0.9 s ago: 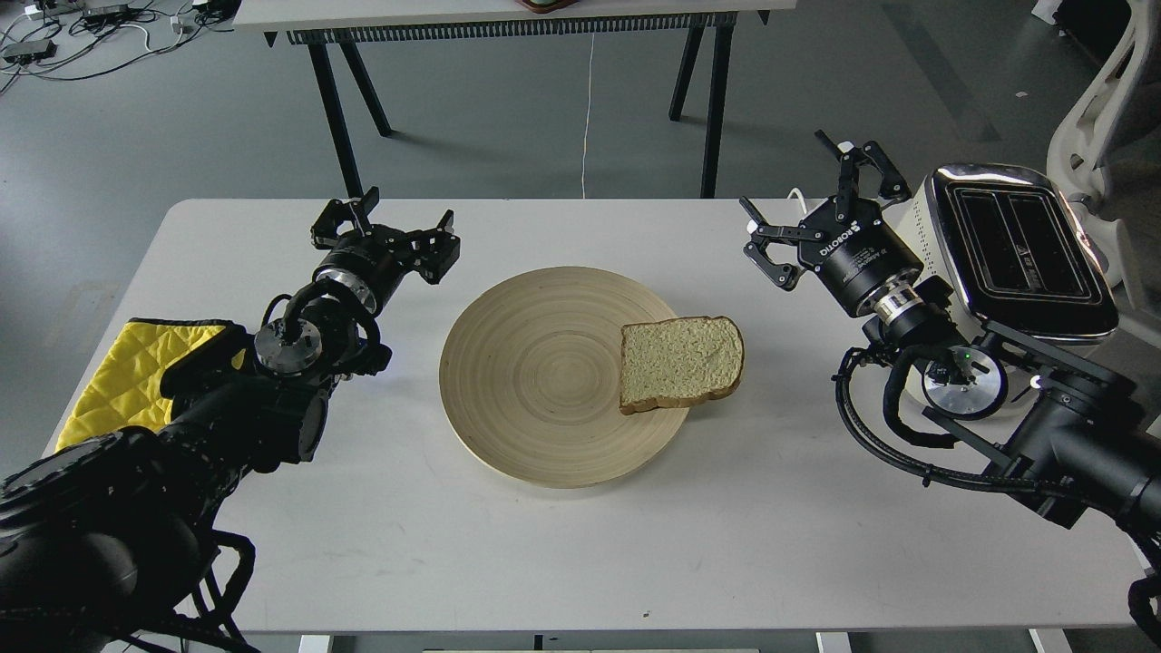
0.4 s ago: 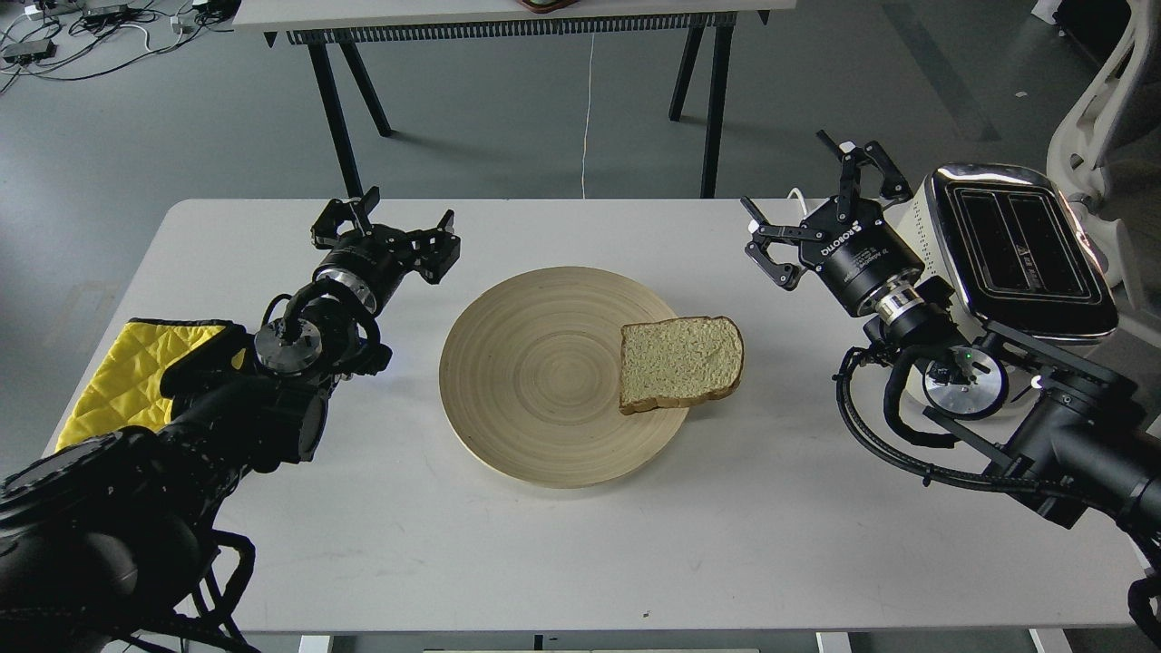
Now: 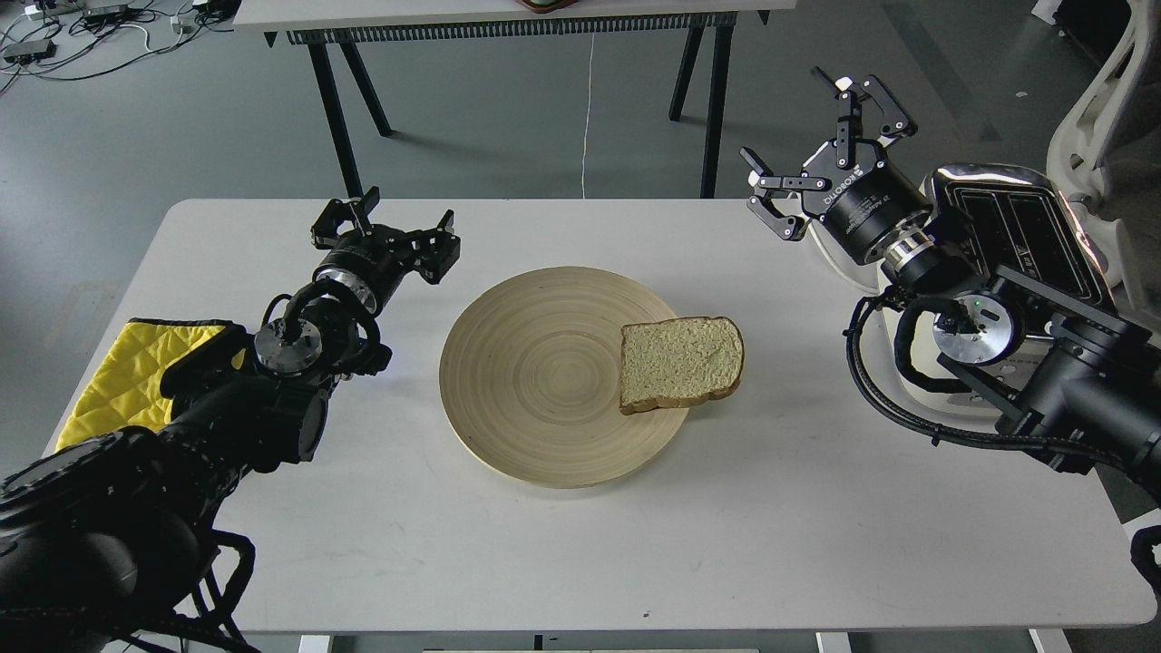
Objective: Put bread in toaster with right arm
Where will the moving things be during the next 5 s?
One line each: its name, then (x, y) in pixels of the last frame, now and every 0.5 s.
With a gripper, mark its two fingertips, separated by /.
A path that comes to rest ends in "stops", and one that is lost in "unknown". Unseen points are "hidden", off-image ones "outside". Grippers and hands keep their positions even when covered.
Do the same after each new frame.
slice of bread: (680, 363) (680, 363) (680, 363) (680, 363) (680, 363) (675, 360) (706, 289) (893, 88) (1081, 96) (1077, 171) (1063, 197)
robot's right gripper: (810, 76)/(746, 148) (774, 100)/(772, 172) (771, 236)/(798, 287) (726, 318)/(754, 358) (712, 332)/(732, 361) (709, 341)/(716, 351) (718, 292)/(718, 292) (969, 36)/(969, 36) (1136, 87)/(1137, 87) (1123, 150)/(1123, 150) (1111, 156)/(1111, 156)

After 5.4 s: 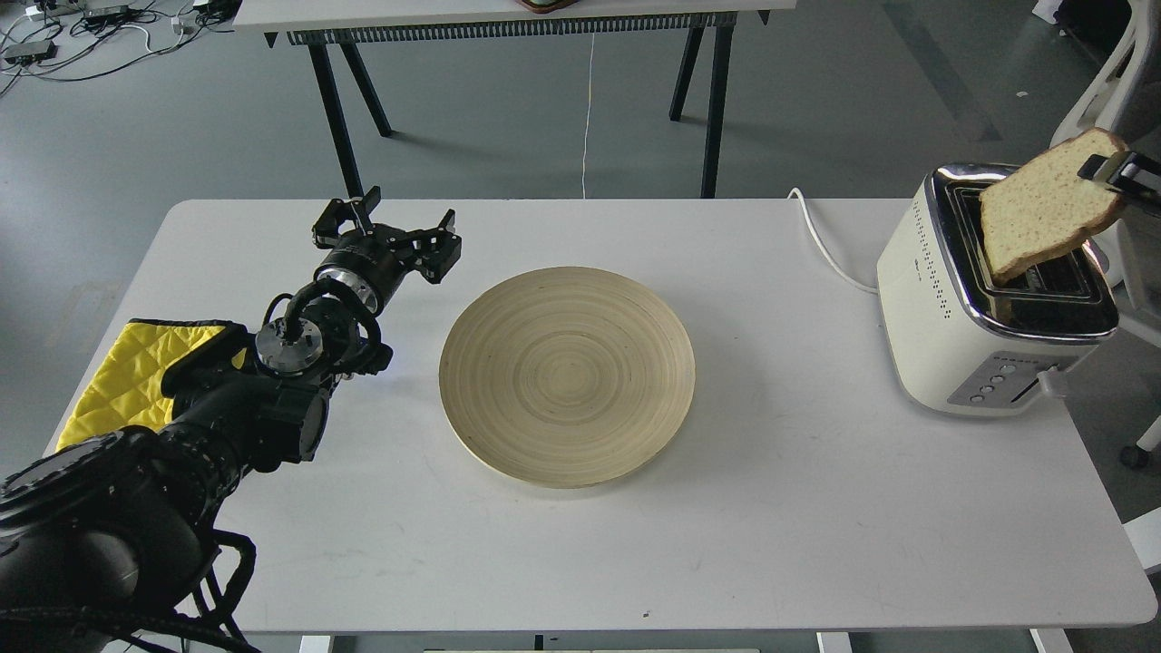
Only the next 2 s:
slice of bread: (1050, 205) (1037, 226) (1025, 235) (1016, 240) hidden
robot's right gripper: (1091, 171)/(1091, 171) (1068, 193)/(1068, 193) (1027, 211)/(1075, 235) (1015, 113)/(1056, 170) (854, 29)/(821, 122)

